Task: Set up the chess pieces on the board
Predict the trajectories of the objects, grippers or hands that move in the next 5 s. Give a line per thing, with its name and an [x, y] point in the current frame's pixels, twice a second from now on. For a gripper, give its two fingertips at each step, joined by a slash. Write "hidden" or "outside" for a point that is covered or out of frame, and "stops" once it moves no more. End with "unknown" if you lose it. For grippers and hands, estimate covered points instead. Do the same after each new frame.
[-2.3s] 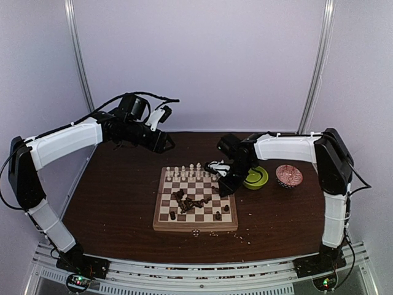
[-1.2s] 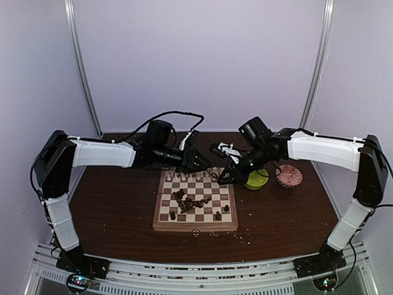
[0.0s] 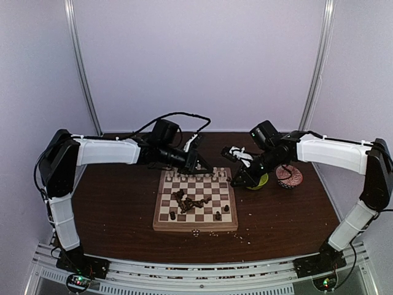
dark chess piece: [231, 181] [248, 172] [257, 168] [257, 168] [256, 169] [256, 170] [245, 168] [235, 167] hidden hidden hidden
dark chess pawn: [202, 202] [202, 202] [202, 202] hidden hidden [217, 209] stops
left gripper: [212, 172]/[213, 169] [215, 193]/[218, 190] [215, 205]/[219, 203] [213, 207]/[218, 205] [214, 208]/[219, 206] [215, 210]/[220, 208] [211, 196]/[214, 193] [213, 185]/[213, 180] [226, 193]/[226, 186] [228, 194]/[228, 187] [225, 187]/[224, 180]
right gripper: [232, 186]/[232, 181] [248, 178]/[249, 173] [257, 174]/[257, 170] [256, 175]/[257, 170] [256, 175]/[256, 171] [256, 176]/[256, 171] [246, 174]/[246, 170] [234, 177]/[233, 173] [228, 189]/[225, 184] [229, 189]/[225, 185] [232, 183]/[228, 178]

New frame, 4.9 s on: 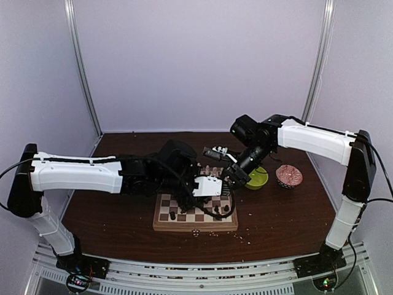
dark chess piece: hidden [215, 162] [225, 145] [224, 142] [226, 146] [231, 175] [226, 210] [225, 214] [226, 217] stops
left gripper: [228, 194]/[228, 187] [216, 167]/[214, 162] [226, 151]/[224, 146] [228, 148]/[224, 143] [222, 148]/[216, 142] [195, 144]/[194, 141] [177, 138]/[175, 135] [177, 139]/[176, 135] [178, 140]/[176, 136] [177, 140]/[175, 137] [173, 141]/[171, 137]
right gripper: [229, 189]/[224, 184] [241, 166]/[241, 161] [230, 150]/[227, 144] [225, 143]/[223, 140] [226, 146]/[224, 143] [231, 176]/[229, 172] [225, 211]/[224, 208] [224, 215]/[222, 211] [225, 219]/[223, 215] [226, 216]/[224, 212] [227, 210]/[225, 204]

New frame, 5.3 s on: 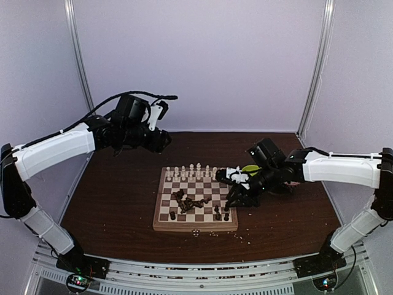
dark chess rook: [179, 197] [179, 197] [179, 197] [179, 197] [179, 197] [174, 196] [165, 196] [157, 196] [158, 212] [161, 214] [162, 215]
dark chess pawn: [180, 202] [180, 202] [180, 202] [180, 202] [180, 202] [178, 203] [175, 203] [172, 204] hidden hidden hidden
left gripper: [171, 141]/[168, 137] [157, 179]/[161, 175] [148, 187]/[152, 183] [145, 186]/[149, 182] [145, 186]/[150, 181] [143, 182]/[146, 178] [139, 176]/[140, 172] [134, 170]/[133, 165] [128, 165]/[127, 161] [128, 165]/[127, 161] [132, 167]/[131, 163]
right gripper: [228, 206]/[226, 199] [214, 185]/[213, 180] [190, 187]/[188, 183] [180, 196]/[177, 191] [179, 198]/[177, 194] [174, 198]/[171, 195] [166, 198]/[163, 194] [157, 197]/[154, 194] [158, 214]/[155, 210] [161, 216]/[158, 212] [166, 215]/[162, 212]

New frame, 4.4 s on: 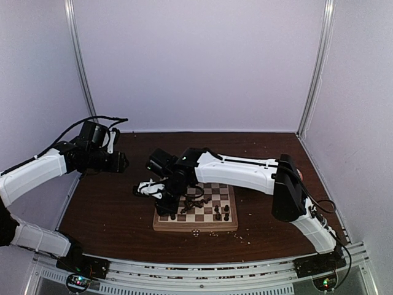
left gripper: [128, 165]/[127, 161] [130, 166]/[128, 162] [145, 177]/[146, 174] [161, 189]/[164, 186] [176, 200]/[181, 198] [172, 205]/[177, 204] [167, 208]/[172, 208] [164, 208]/[168, 209] [163, 209]/[168, 209] [163, 209]/[168, 210] [168, 203]/[173, 201]
right gripper: [161, 216]/[158, 212] [163, 218]/[159, 214] [183, 200]/[179, 197] [202, 182]/[199, 179] [220, 165]/[219, 162] [220, 165]/[218, 162] [220, 166]/[218, 162] [219, 166]/[217, 163] [218, 167]/[217, 164] stops

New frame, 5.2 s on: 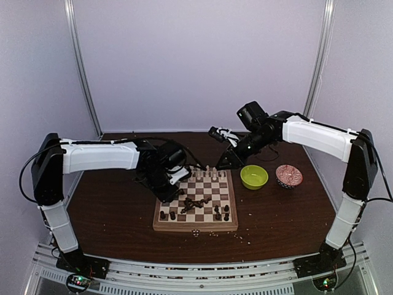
dark chess pawn: [174, 197] [183, 178] [186, 179] [186, 179] [195, 175] [205, 173] [210, 183] [208, 201] [208, 208] [208, 210] [208, 211]
left gripper: [170, 200]/[175, 197] [178, 185]/[181, 181] [182, 186]/[184, 181] [182, 186]/[184, 181] [182, 188]/[184, 181] [178, 189]/[182, 182] [162, 183]/[166, 177] [150, 180]/[155, 174] stops
right gripper: [217, 170]/[216, 167] [204, 170]/[202, 166] [189, 176]/[186, 171] [189, 176]/[185, 172] [196, 174]/[193, 171] [205, 174]/[203, 171] [211, 185]/[208, 182] [210, 203]/[206, 201] [209, 210]/[205, 208] [210, 211]/[205, 210] [211, 213]/[205, 210]

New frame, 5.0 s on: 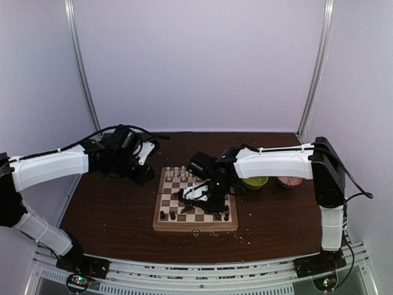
left gripper: [149, 181]/[155, 175] [169, 182]/[173, 177] [181, 185]/[185, 180] [175, 192]/[181, 189] [176, 191]/[181, 188] [171, 167]/[173, 164] [190, 163]/[192, 160] [195, 163]/[197, 159] [198, 163]/[200, 159] [199, 165]/[200, 161] [196, 168]/[198, 165]
right gripper: [211, 213]/[204, 210] [208, 186]/[203, 184] [200, 184]/[196, 182] [201, 193]/[197, 189] [204, 192]/[199, 189] [205, 173]/[201, 170] stops

